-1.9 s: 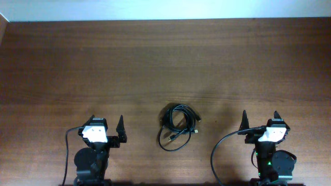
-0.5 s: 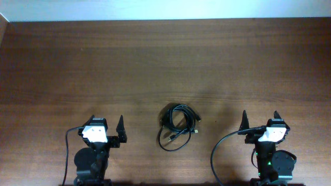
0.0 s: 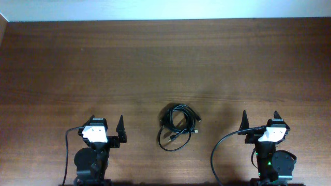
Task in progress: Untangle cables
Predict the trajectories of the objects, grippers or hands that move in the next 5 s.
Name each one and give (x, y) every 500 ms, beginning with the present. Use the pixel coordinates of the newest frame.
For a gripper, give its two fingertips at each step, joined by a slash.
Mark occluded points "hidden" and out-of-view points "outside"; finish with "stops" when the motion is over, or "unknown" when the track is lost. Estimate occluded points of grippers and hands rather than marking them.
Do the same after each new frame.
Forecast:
robot's left gripper: (95, 116)/(122, 116) (95, 116)/(122, 116) (95, 116)/(122, 116) (95, 116)/(122, 116) (92, 117)/(120, 117) (93, 119)/(120, 119) (94, 121)/(120, 121) (93, 110)/(120, 110) (122, 97)/(143, 103) (154, 95)/(176, 107) (168, 107)/(179, 115)

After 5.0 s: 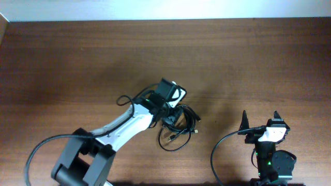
tangled black cables: (178, 123) (174, 129) (175, 122) (176, 120) (175, 121) (167, 120) (182, 117) (199, 119) (202, 122) (190, 115) (190, 115)
robot's left gripper: (168, 107)/(179, 115) (166, 119)/(168, 119) (159, 105)/(180, 111) (164, 129)/(175, 121) (163, 128)/(168, 123) (156, 121)/(156, 121) (170, 110)/(170, 110) (186, 110)/(187, 110) (194, 105)/(194, 105) (159, 94)/(159, 94) (179, 106)/(179, 106)
robot's right gripper: (245, 111)/(274, 112) (245, 111)/(274, 112) (245, 111)/(274, 112) (245, 111)/(274, 112) (245, 111)/(274, 112) (245, 111)/(274, 112) (229, 116)/(244, 114) (217, 129)/(226, 123) (210, 129)/(211, 129) (207, 137)/(208, 135) (209, 130)/(211, 129)

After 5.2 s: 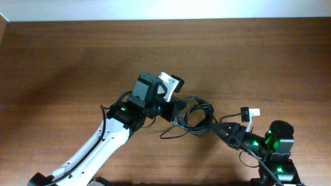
tangled black cables: (194, 117) (210, 127) (207, 123) (194, 124) (177, 130) (173, 132) (175, 132) (179, 127) (195, 111) (210, 115) (190, 101)
robot's left gripper: (185, 104)/(185, 105) (208, 116)/(208, 116) (211, 117)/(211, 118) (176, 120)/(176, 120) (163, 117)/(171, 117) (157, 124)/(169, 123) (163, 133)/(169, 131) (169, 127)/(169, 127) (189, 105)/(189, 105) (217, 100)/(217, 100) (179, 74)/(179, 74)
robot's right gripper: (211, 125)/(213, 128) (219, 112)/(220, 116) (217, 111)/(217, 111) (212, 118)/(212, 118) (218, 112)/(220, 114) (214, 126)/(219, 131) (214, 130)/(219, 135) (213, 130)/(219, 136) (205, 135)/(208, 140) (213, 115)/(217, 123) (220, 118)/(227, 126)

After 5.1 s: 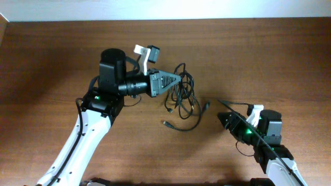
tangled black cables: (184, 97) (177, 97) (171, 97) (169, 97) (169, 96) (173, 98) (179, 113) (183, 116) (192, 117) (176, 110) (167, 106)
robot's left gripper: (179, 79)/(179, 79) (151, 110)/(155, 111) (141, 98)/(165, 100) (156, 85)/(177, 83) (158, 87)/(172, 83) (170, 89)/(170, 89) (176, 102)/(176, 102) (182, 106)/(182, 106) (195, 104)/(195, 104) (174, 101)/(174, 101) (147, 94)/(148, 94)
robot's right gripper: (219, 115)/(226, 122) (211, 116)/(217, 120) (211, 122)/(221, 132) (215, 127)/(228, 140) (216, 127)/(230, 140) (217, 128)/(224, 134) (211, 105)/(215, 104) (197, 110)/(201, 109) (198, 108)/(201, 108) (206, 116)/(206, 116) (217, 114)/(218, 115)

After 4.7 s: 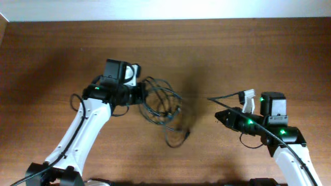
tangled black cables: (162, 106) (170, 106) (180, 114) (177, 114) (184, 115) (177, 108) stops
robot's left gripper: (147, 94)/(147, 94) (165, 95)/(165, 95) (186, 109)/(186, 109) (170, 99)/(170, 99) (174, 97)/(189, 107) (145, 100)/(170, 100) (156, 91)/(178, 88) (194, 96)/(201, 95) (191, 100)/(201, 98) (175, 96)/(190, 94) (175, 95)/(185, 89)
robot's right gripper: (216, 115)/(216, 115) (209, 115)/(216, 115) (200, 111)/(204, 109) (242, 112)/(242, 112) (255, 122)/(258, 124) (251, 127)/(253, 129) (251, 127)/(253, 130) (250, 128)/(253, 131) (248, 126)/(258, 137) (249, 126)/(263, 141) (249, 126)/(263, 141)

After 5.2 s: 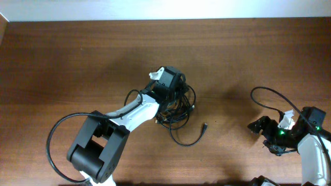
tangled black cables: (177, 110) (177, 110) (177, 110) (177, 110) (177, 109) (176, 105) (174, 100) (170, 94) (168, 92) stops
robot's left gripper: (177, 92)/(186, 84) (177, 92)/(185, 84) (176, 90)/(184, 81) (178, 87)/(185, 79) (190, 87)/(190, 87) (197, 69)/(197, 69) (196, 51)/(196, 51) (169, 46)/(169, 46) (157, 37)/(157, 37) (152, 37)/(152, 37) (152, 40)/(152, 40)
robot's right gripper: (249, 126)/(263, 141) (249, 128)/(264, 143) (249, 128)/(264, 143) (249, 128)/(264, 143) (249, 128)/(264, 143) (235, 119)/(243, 132) (172, 130)/(182, 114) (165, 113)/(166, 112) (155, 132)/(165, 119) (149, 107)/(162, 95) (158, 99)/(158, 99)

